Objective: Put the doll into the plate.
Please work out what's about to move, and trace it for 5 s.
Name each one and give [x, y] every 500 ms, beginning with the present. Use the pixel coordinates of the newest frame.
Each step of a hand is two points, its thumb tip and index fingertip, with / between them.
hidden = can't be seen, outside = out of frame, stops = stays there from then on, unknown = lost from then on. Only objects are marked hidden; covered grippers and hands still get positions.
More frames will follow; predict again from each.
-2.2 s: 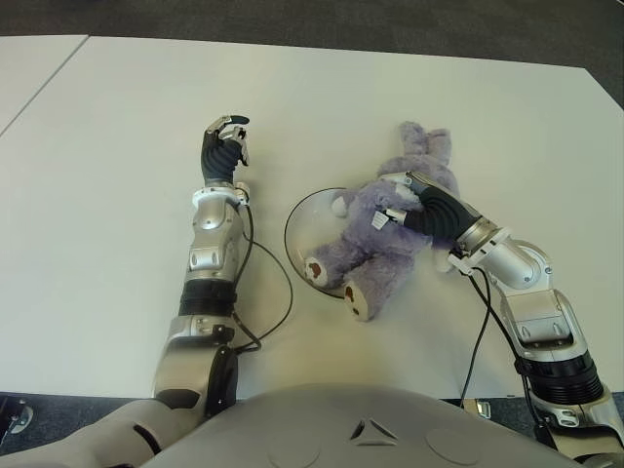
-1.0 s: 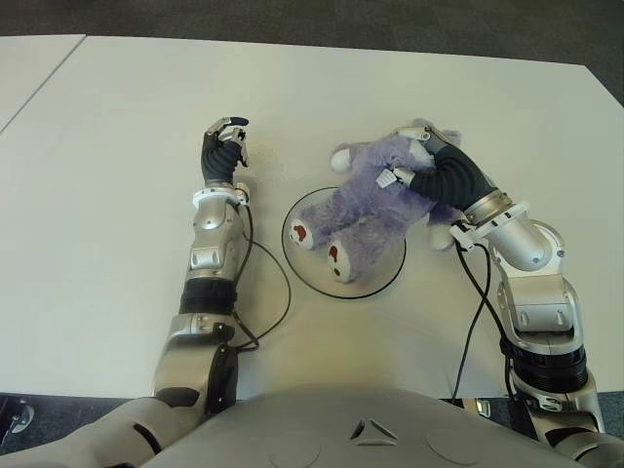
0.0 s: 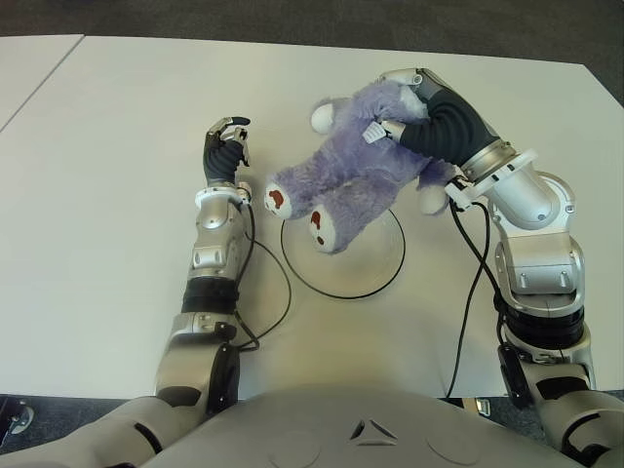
purple plush bunny doll: [366, 156] [351, 170] [336, 194] [338, 206] [343, 215] [351, 223] stops
right robot hand: [376, 127]/[373, 85] [360, 139]/[354, 97] [344, 163]/[336, 126] [340, 177]/[331, 144] [335, 191]/[327, 162] [330, 202]/[326, 179] [331, 200]/[321, 172] [333, 195]/[315, 159] [339, 191]/[315, 150] [378, 154]/[349, 113] [439, 96]/[420, 50]

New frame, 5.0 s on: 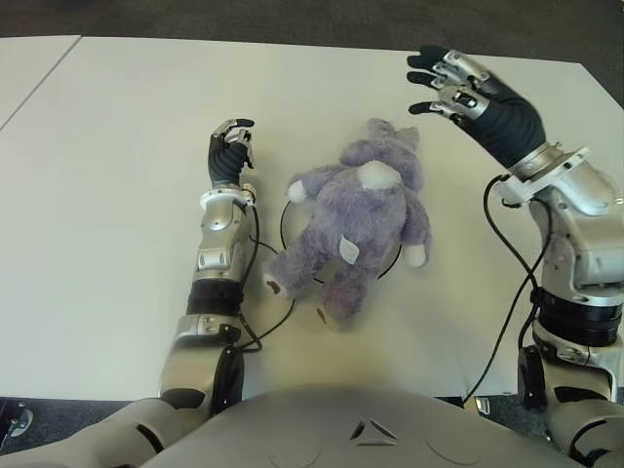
left robot hand: [249, 135]/[254, 123] [249, 135]/[254, 123] [249, 134]/[255, 122] [248, 132]/[254, 121] [247, 131]/[253, 119] [246, 130]/[252, 118] [244, 129]/[250, 117] [243, 130]/[249, 119] [242, 133]/[248, 121] [239, 135]/[245, 122] [236, 135]/[242, 123]
right robot hand: [439, 96]/[420, 50] [477, 84]/[449, 39] [493, 60]/[467, 28] [493, 81]/[482, 48] [483, 105]/[469, 80] [472, 130]/[456, 113] [463, 151]/[445, 140] [457, 157]/[443, 145] [452, 164]/[441, 150] [439, 168]/[428, 157] [433, 168]/[424, 158]

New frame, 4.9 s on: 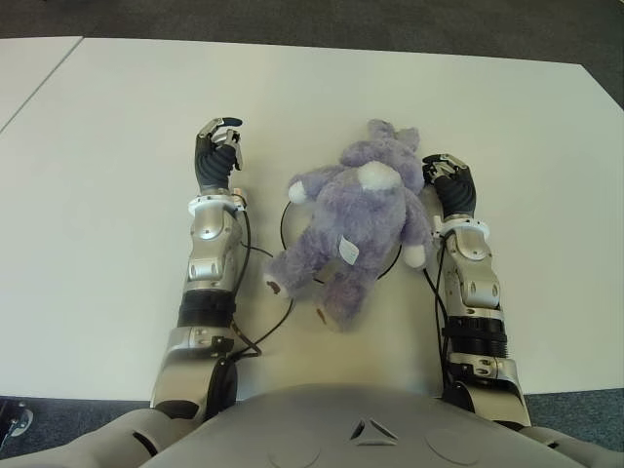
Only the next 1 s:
right robot hand: [432, 170]/[422, 160] [439, 160]/[431, 149] [446, 150]/[440, 139]

